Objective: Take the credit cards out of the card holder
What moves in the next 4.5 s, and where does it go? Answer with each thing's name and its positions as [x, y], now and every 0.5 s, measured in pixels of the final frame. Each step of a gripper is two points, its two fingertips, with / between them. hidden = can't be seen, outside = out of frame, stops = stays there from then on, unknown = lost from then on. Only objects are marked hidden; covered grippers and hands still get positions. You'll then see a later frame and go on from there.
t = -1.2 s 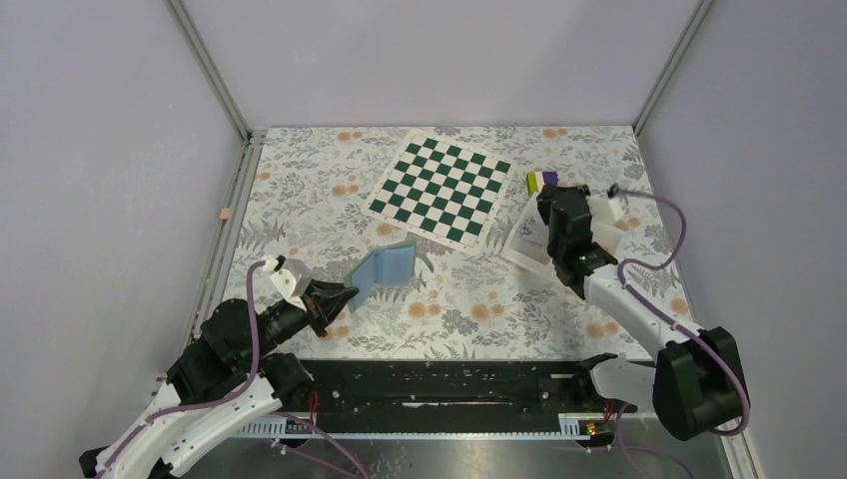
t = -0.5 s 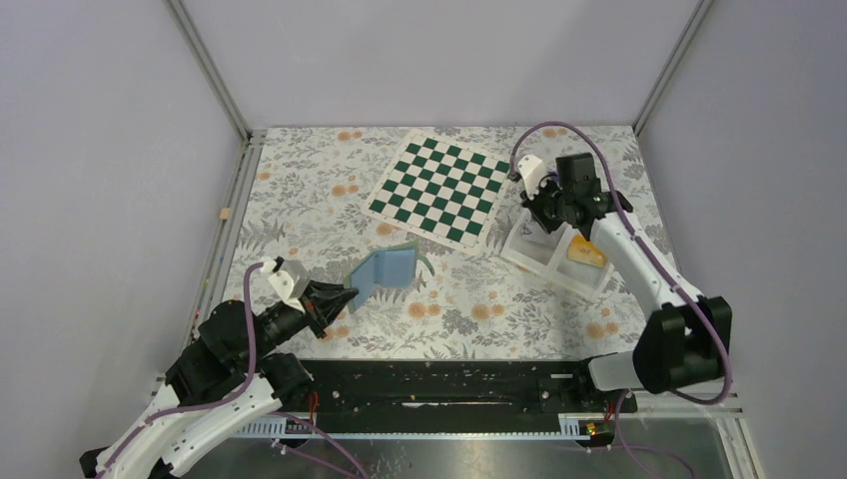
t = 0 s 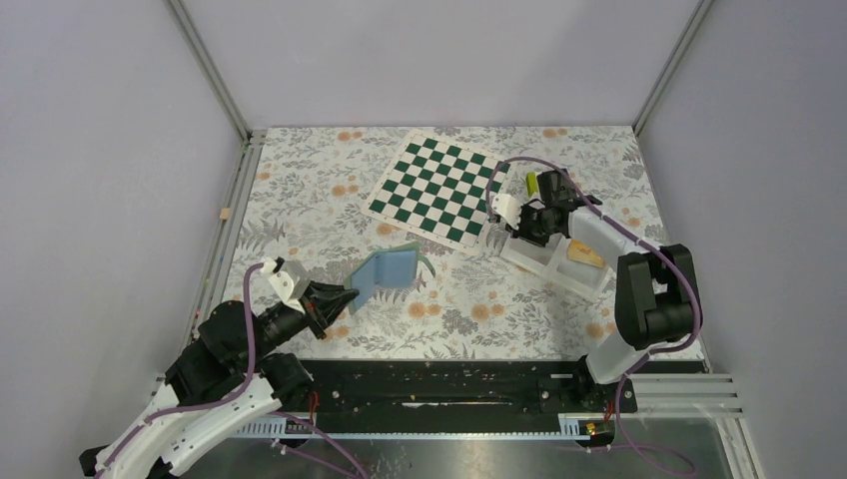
blue and green card holder: [385, 273] [385, 273] [385, 273] [385, 272] [385, 271] [390, 271] [399, 278] [408, 287] [402, 293] [396, 297]
robot's left gripper: [357, 288]/[358, 289] [357, 288]/[358, 289] [357, 287]/[357, 288] [357, 288]/[358, 289] [356, 286]/[357, 287] [364, 284]/[365, 285] [382, 284]/[383, 284] [389, 283]/[390, 283] [364, 295]/[382, 288] [333, 243]/[366, 240]
robot's right gripper: [523, 237]/[523, 237] [525, 240]/[525, 240] [532, 235]/[532, 235] [532, 225]/[532, 225] [532, 227]/[532, 227] [520, 199]/[526, 192] [513, 216]/[542, 206] [511, 243]/[536, 234] [523, 243]/[553, 246] [544, 239]/[578, 249]

